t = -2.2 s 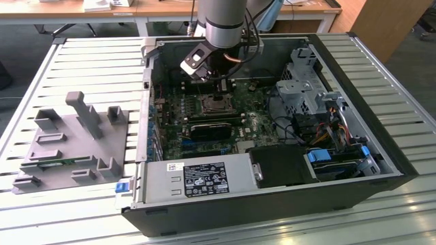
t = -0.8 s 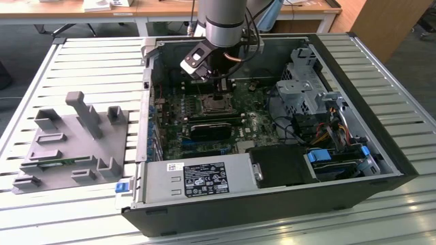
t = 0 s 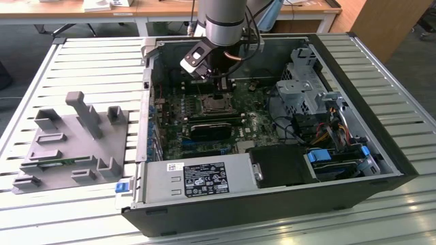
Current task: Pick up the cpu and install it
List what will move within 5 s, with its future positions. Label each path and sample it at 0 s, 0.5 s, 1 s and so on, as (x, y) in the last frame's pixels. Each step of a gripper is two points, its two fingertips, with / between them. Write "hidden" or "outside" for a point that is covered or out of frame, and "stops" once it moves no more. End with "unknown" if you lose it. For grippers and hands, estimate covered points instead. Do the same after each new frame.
gripper: (217, 104)/(217, 104) (217, 104)/(217, 104) (217, 103)/(217, 103) (218, 101)/(218, 101) (218, 97)/(218, 97) (218, 93)/(218, 93) stops

